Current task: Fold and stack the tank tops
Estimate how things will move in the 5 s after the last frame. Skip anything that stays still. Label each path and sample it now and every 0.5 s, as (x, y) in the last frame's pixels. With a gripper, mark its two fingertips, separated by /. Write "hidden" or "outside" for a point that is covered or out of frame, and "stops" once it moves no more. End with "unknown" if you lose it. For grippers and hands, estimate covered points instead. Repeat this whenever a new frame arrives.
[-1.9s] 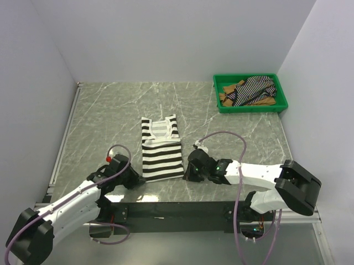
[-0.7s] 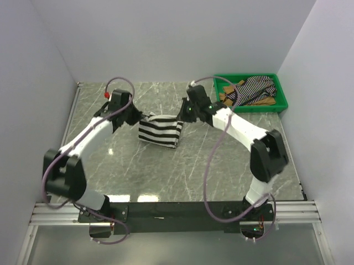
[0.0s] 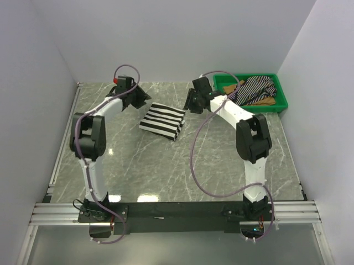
wide-striped black and white tank top: (163, 121) (163, 121) (159, 125) (150, 130) (127, 138) (100, 147) (88, 151) stops
robot's left gripper: (146, 103)/(151, 98) (152, 121)/(153, 121) (148, 132)/(149, 131) (140, 136)/(141, 136) (108, 146)/(109, 145) (83, 153)/(83, 153) (71, 158)/(71, 158) (66, 149)/(74, 133) (125, 120)/(139, 113) (142, 126)/(156, 123) (144, 128)/(157, 125)
robot's right gripper: (184, 109)/(190, 112) (171, 128)/(172, 128) (173, 133)/(176, 134) (172, 127)/(179, 128) (166, 130)/(174, 130) (164, 132)/(171, 132) (165, 132)/(172, 133) (167, 128)/(175, 129) (221, 74)/(230, 80) (245, 82)/(253, 89) (247, 87)/(253, 93)

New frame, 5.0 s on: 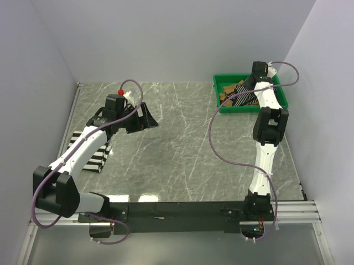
thin-striped black and white tank top: (253, 91) (253, 90) (252, 90) (243, 72) (218, 73) (203, 99) (195, 124) (191, 135) (190, 135) (188, 134) (186, 134)
robot's left gripper: (144, 129)/(157, 125) (144, 129)/(157, 125) (144, 130)/(157, 126) (143, 129)/(157, 125) (137, 123)/(150, 118) (135, 120)/(148, 113) (154, 152)/(165, 147) (177, 172)/(188, 168) (185, 173)/(193, 170) (181, 172)/(181, 172) (178, 172)/(178, 172)
robot's right gripper: (246, 87)/(253, 93) (248, 89)/(251, 93) (249, 90)/(249, 90) (256, 64)/(256, 64) (239, 34)/(239, 34) (198, 55)/(198, 55) (197, 100)/(205, 104) (203, 139)/(206, 140) (203, 146)/(204, 146) (190, 157)/(193, 156) (182, 159)/(188, 157)

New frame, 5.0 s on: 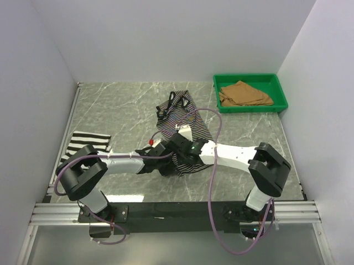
thin-striped black and white tank top: (186, 134) (185, 133) (185, 133) (184, 133) (183, 133) (183, 133) (182, 133) (180, 133) (175, 132) (171, 119) (163, 117)
robot's left gripper: (178, 171)/(178, 171) (176, 171)/(176, 171) (176, 171)/(176, 171) (174, 171)/(174, 171) (171, 170)/(171, 170) (170, 170)/(170, 170) (169, 169)/(169, 169) (162, 169)/(162, 169) (143, 142)/(143, 142) (105, 78)/(105, 78) (116, 49)/(116, 49)
robot's right gripper: (182, 159)/(188, 157) (182, 160)/(188, 158) (182, 159)/(188, 158) (181, 161)/(187, 160) (185, 159)/(189, 158) (179, 158)/(185, 157) (182, 160)/(183, 160) (187, 153)/(187, 153) (211, 133)/(211, 133) (246, 87)/(246, 87) (214, 48)/(214, 48)

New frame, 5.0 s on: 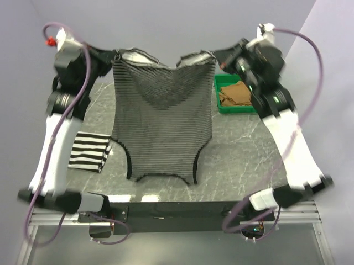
thin-striped black and white tank top: (163, 117) (166, 122) (169, 128) (171, 132) (171, 133) (171, 134) (177, 136) (178, 139) stops
robot's left gripper: (115, 51)/(115, 51) (107, 41)/(107, 41) (135, 150)/(135, 150) (137, 167)/(139, 164) (137, 152)/(137, 152) (142, 172)/(142, 172) (149, 176)/(149, 176) (136, 142)/(140, 138) (125, 123)/(129, 120) (125, 121)/(128, 117) (126, 125)/(130, 122)
robot's right gripper: (216, 51)/(216, 51) (214, 35)/(214, 35) (209, 140)/(209, 140) (215, 146)/(221, 150) (210, 149)/(214, 151) (217, 157)/(219, 158) (229, 156)/(231, 158) (207, 143)/(213, 145) (143, 166)/(147, 165) (143, 182)/(147, 179) (143, 187)/(147, 184)

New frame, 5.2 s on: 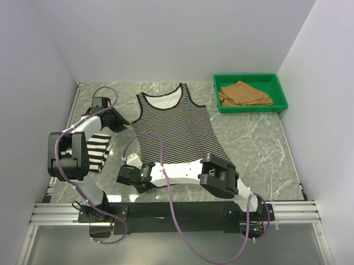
thin-striped black and white tank top: (178, 140) (178, 139) (178, 139) (178, 138) (173, 139) (168, 141) (172, 141) (174, 141) (174, 141) (172, 141) (165, 142)
robot's left gripper: (127, 128)/(130, 124) (126, 136)/(129, 131) (131, 131)/(135, 127) (134, 129)/(135, 128) (122, 126)/(122, 126) (134, 114)/(134, 114) (154, 115)/(154, 115) (154, 117)/(160, 113) (147, 111)/(148, 110) (142, 113)/(142, 113) (131, 99)/(139, 93)
robot's right gripper: (143, 187)/(146, 185) (153, 183)/(153, 183) (155, 184)/(155, 184) (156, 182)/(156, 182) (140, 186)/(140, 186) (154, 178)/(154, 178) (169, 182)/(169, 182) (172, 179)/(177, 179) (170, 172)/(173, 171) (152, 181)/(155, 180) (130, 172)/(136, 169)

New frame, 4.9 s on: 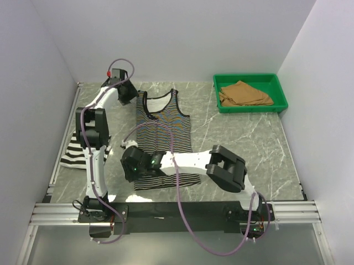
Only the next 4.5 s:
thin-striped black and white tank top: (165, 142) (165, 142) (165, 142) (165, 142) (165, 142) (166, 142) (169, 143) (177, 146) (173, 145) (171, 145)
robot's left gripper: (131, 102)/(139, 97) (147, 105)/(154, 100) (176, 138)/(184, 136) (190, 160)/(197, 159) (195, 177)/(202, 177) (197, 180)/(202, 180) (202, 183)/(202, 183) (211, 185)/(211, 185) (195, 184)/(195, 184) (178, 186)/(178, 186)
robot's right gripper: (127, 178)/(132, 175) (175, 117)/(182, 118) (189, 120)/(195, 121) (188, 119)/(193, 120) (190, 119)/(190, 119) (190, 119)/(190, 119) (193, 119)/(193, 119) (202, 120)/(202, 120) (192, 115)/(192, 115) (175, 118)/(175, 118)

